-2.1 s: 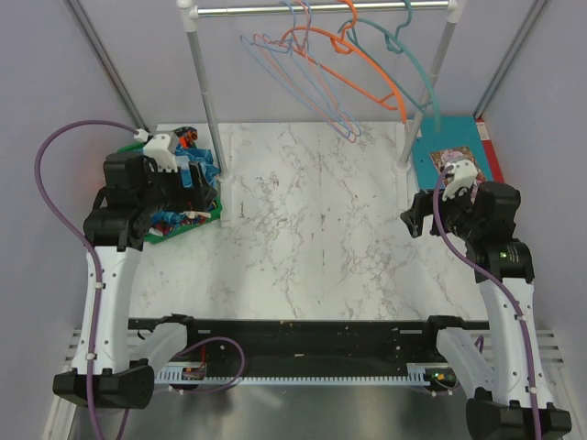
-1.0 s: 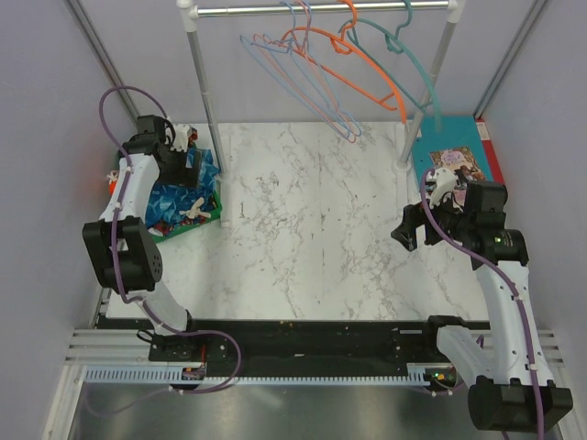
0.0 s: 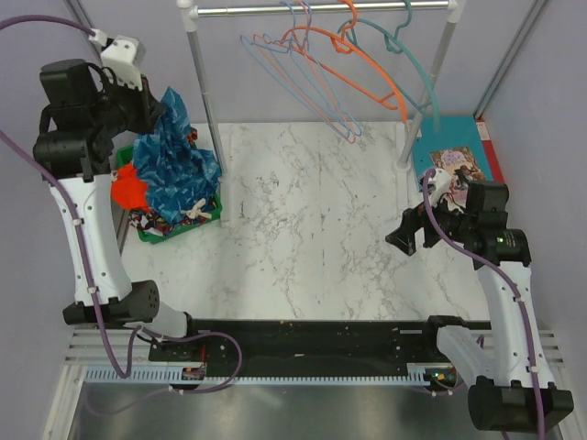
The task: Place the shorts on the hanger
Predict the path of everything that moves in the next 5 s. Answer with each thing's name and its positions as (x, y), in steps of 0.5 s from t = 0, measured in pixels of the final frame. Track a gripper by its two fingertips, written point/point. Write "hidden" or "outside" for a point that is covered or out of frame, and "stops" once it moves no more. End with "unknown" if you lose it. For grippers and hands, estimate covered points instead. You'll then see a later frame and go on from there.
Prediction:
blue patterned shorts: (174, 167) (190, 156) (228, 156) (268, 220) (260, 246) (260, 247) (260, 247) (258, 243) (254, 229) stops
robot's left gripper: (164, 107)/(164, 107) (176, 60)/(176, 60) (199, 14)/(199, 14) (209, 104)/(209, 104) (195, 183)/(202, 187) (275, 229)/(274, 258) (287, 260)/(285, 274) (275, 191)/(275, 191) (227, 180)/(227, 180) (222, 178)/(222, 178) (219, 180)/(219, 180)
robot's right gripper: (387, 237)/(408, 220) (385, 241)/(404, 219) (382, 242)/(399, 220) (383, 242)/(401, 220) (383, 242)/(399, 223) (382, 252)/(396, 233) (386, 258)/(399, 237) (381, 257)/(393, 236) (352, 265)/(359, 242) (297, 270)/(303, 245) (296, 260)/(299, 248)

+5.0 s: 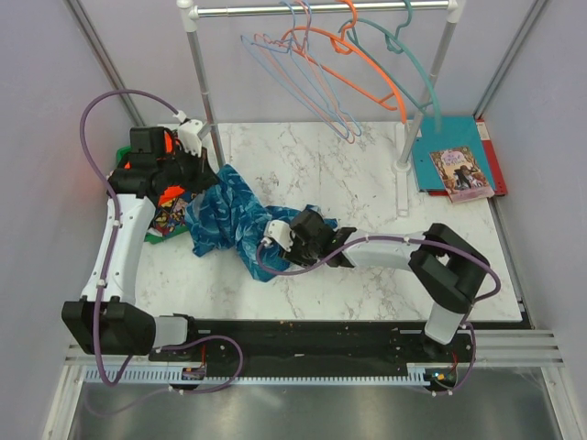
blue patterned shorts: (252, 225) (261, 216) (307, 189) (327, 234) (324, 224) (301, 250) (302, 286) (299, 298) stops
robot's left gripper: (219, 180)/(219, 180) (226, 177)/(226, 177) (239, 144)/(239, 144) (259, 272)/(259, 272) (279, 211)/(279, 211) (360, 229)/(360, 229) (329, 263)/(328, 286) (268, 226)/(272, 243) (272, 216)/(275, 232) (274, 231)/(276, 243) (271, 236)/(271, 236)
robot's right gripper: (296, 259)/(299, 248) (334, 203)/(334, 203) (397, 145)/(397, 145) (368, 251)/(368, 251) (345, 119)/(345, 119) (286, 145)/(286, 145) (270, 203)/(280, 184) (325, 246)/(341, 227) (331, 272)/(345, 264) (330, 284)/(340, 278) (337, 278)/(337, 278)

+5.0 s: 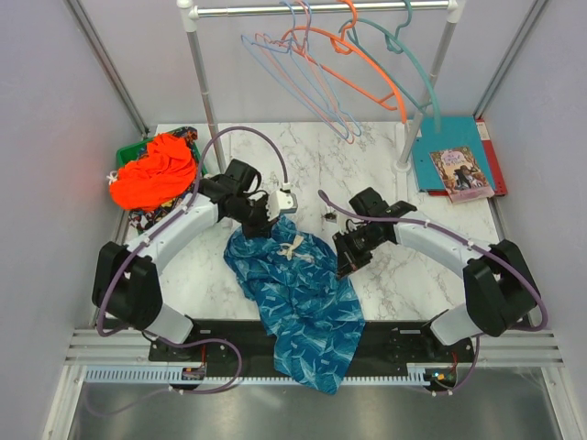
blue patterned shorts: (299, 299) (307, 267) (321, 175) (314, 233) (314, 246) (312, 252) (312, 252) (312, 250) (312, 235) stops
robot's left gripper: (271, 236)/(271, 236) (268, 185)/(268, 185) (251, 124)/(251, 124) (266, 257)/(266, 257) (261, 292)/(256, 309) (265, 281)/(263, 299) (263, 286)/(263, 295) (261, 291)/(261, 291) (267, 238)/(267, 238) (261, 245)/(264, 260) (263, 187)/(276, 217)
robot's right gripper: (337, 278)/(337, 278) (354, 206)/(354, 206) (403, 126)/(403, 126) (372, 249)/(372, 249) (360, 281)/(360, 281) (361, 296)/(360, 273) (352, 308)/(350, 283) (353, 294)/(353, 294) (347, 246)/(347, 246) (342, 256)/(350, 236) (334, 180)/(349, 151)

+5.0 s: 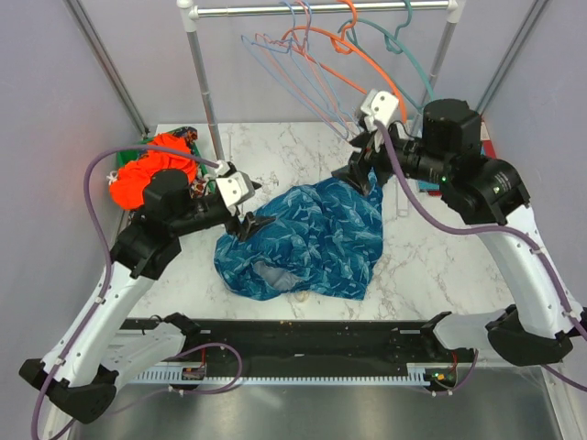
light blue wire hanger: (298, 81) (298, 81) (298, 81) (298, 81) (294, 80) (287, 76) (286, 79) (302, 132) (330, 223) (348, 275) (340, 271)
robot's left gripper: (262, 186)/(276, 216) (252, 176)/(270, 202) (250, 176)/(268, 203) (250, 177)/(268, 204) (251, 180)/(268, 207) (252, 183)/(269, 210) (253, 186)/(271, 214) (257, 198)/(272, 226) (245, 228)/(256, 257) (245, 248)/(253, 266) (252, 250)/(260, 264)
robot's right gripper: (333, 172)/(349, 143) (296, 112)/(313, 99) (296, 92)/(315, 80) (296, 91)/(314, 80) (299, 99)/(311, 91) (302, 95)/(302, 95) (300, 85)/(300, 85) (317, 135)/(317, 135) (362, 241)/(362, 241) (383, 277)/(383, 277) (367, 270)/(367, 270)

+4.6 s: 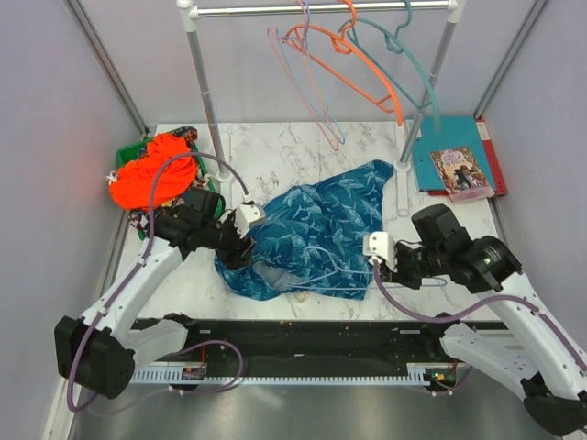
light blue wire hanger: (349, 278) (338, 268) (327, 261) (316, 258) (310, 256) (306, 246) (301, 226) (296, 212) (295, 212) stops
robot's left gripper: (245, 246)/(253, 262) (254, 251)/(261, 263) (259, 260)/(259, 260) (265, 248)/(267, 250) (236, 240)/(242, 264) (258, 253)/(257, 273) (262, 247)/(262, 247) stops
robot's right gripper: (379, 278)/(379, 278) (364, 267)/(364, 267) (353, 264)/(353, 264) (337, 262)/(337, 262) (332, 260)/(332, 260) (331, 259)/(331, 259) (333, 246)/(344, 220) (342, 280)/(345, 255) (338, 298)/(340, 271) (346, 275)/(350, 258) (360, 256)/(366, 244)

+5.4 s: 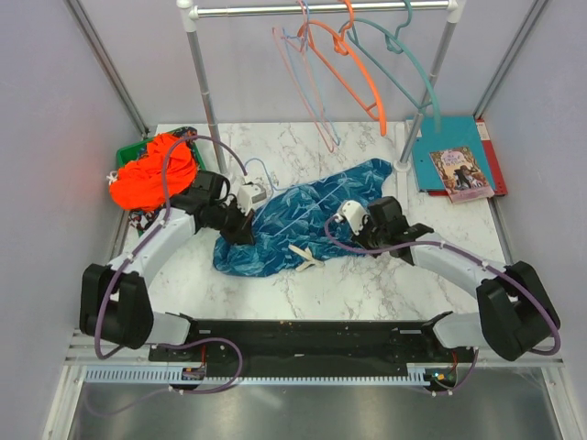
blue patterned shorts: (305, 224) (305, 225) (304, 225) (307, 223) (307, 224) (307, 223) (306, 224) (312, 230) (314, 235) (310, 201) (307, 184)
light blue wire hanger: (287, 208) (287, 217) (290, 229) (300, 230) (306, 227) (307, 226) (307, 222) (310, 223) (316, 211) (317, 149) (311, 119)
robot's left gripper: (253, 241)/(253, 241) (241, 255)/(241, 255) (237, 252)/(237, 252) (248, 246)/(248, 246) (255, 245)/(255, 245) (254, 243)/(254, 243) (259, 240)/(259, 240) (259, 232)/(259, 240) (228, 191)/(239, 211) (223, 163)/(240, 184) (247, 171)/(257, 184)
robot's right gripper: (364, 244)/(364, 244) (369, 239)/(369, 239) (373, 235)/(373, 235) (378, 227)/(378, 227) (372, 223)/(384, 206) (357, 229)/(364, 204) (320, 234)/(321, 212) (324, 222)/(324, 222) (332, 215)/(332, 215) (327, 162)/(327, 162) (308, 133)/(308, 133)

